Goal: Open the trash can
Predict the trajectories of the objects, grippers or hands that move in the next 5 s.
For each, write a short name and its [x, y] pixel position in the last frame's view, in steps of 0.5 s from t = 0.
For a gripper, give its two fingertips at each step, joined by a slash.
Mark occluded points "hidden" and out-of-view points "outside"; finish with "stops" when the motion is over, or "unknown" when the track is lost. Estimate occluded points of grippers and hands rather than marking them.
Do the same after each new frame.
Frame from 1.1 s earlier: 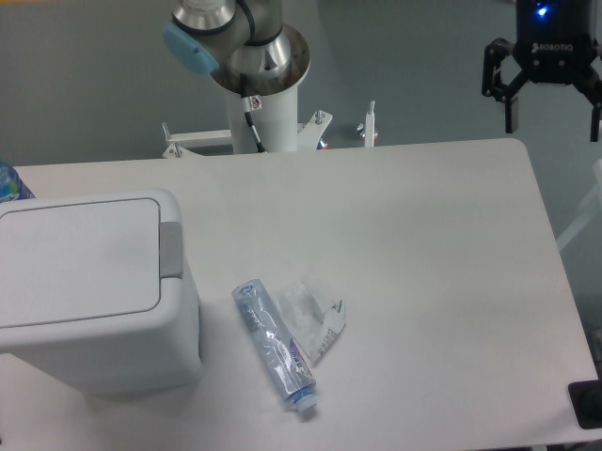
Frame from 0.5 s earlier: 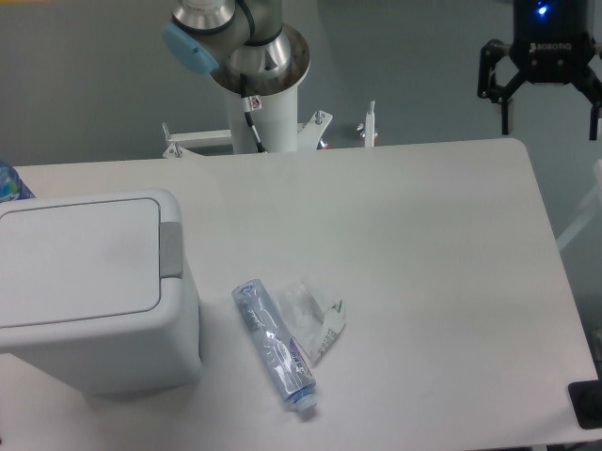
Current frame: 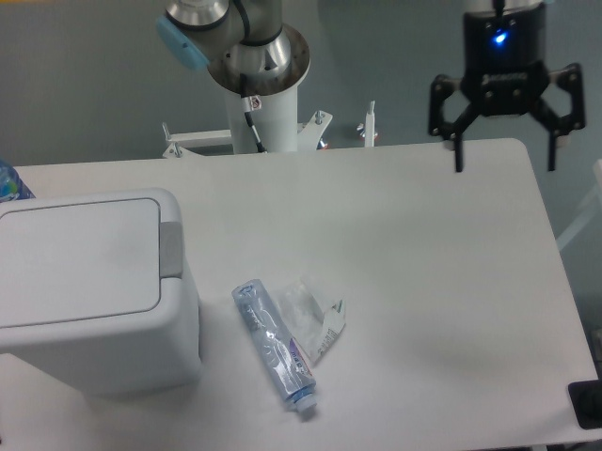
gripper: [552, 165]/[467, 168] [448, 212]/[367, 217] [326, 261]/[256, 268] [273, 267]/[206, 269] [258, 268]/[191, 270] [252, 269]/[184, 271] [247, 268]/[179, 269] [245, 267]/[178, 268] [239, 268]/[172, 268] stops

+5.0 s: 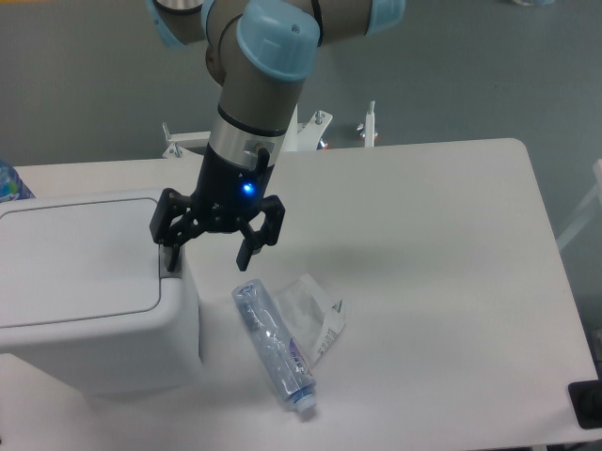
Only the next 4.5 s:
white trash can lid: [77, 262] [77, 262] [77, 262] [77, 262] [77, 262] [77, 262] [45, 248] [6, 241] [7, 254] [7, 254]
gripper: [239, 267]/[172, 267] [240, 267]/[173, 267] [240, 267]/[173, 267] [241, 268]/[174, 269] [241, 269]/[174, 270] [241, 269]/[174, 270] [243, 269]/[177, 270] [244, 269]/[178, 270] [282, 266]/[210, 267] [383, 242]/[307, 245]

